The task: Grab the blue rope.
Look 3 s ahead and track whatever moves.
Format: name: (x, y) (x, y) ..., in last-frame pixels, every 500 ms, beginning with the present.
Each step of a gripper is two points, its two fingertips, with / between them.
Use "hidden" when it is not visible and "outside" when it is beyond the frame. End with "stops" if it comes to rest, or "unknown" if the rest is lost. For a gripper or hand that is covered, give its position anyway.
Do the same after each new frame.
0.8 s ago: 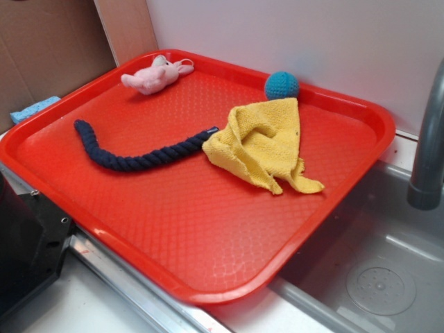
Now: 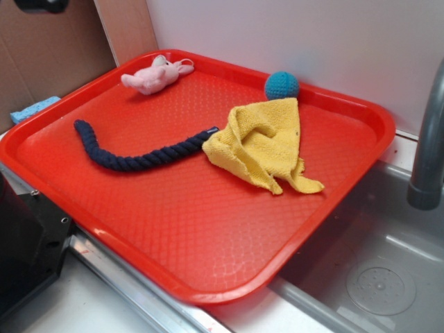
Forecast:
dark blue rope: (135, 160) (135, 160) (135, 160) (135, 160) (138, 153) (140, 146) (143, 138)
robot's right gripper: outside/(49, 8) (8, 51)/(76, 37) (33, 104)/(89, 81) (62, 148)/(110, 125) (79, 157)/(115, 138) (91, 154)/(110, 144) (104, 109)/(126, 107)

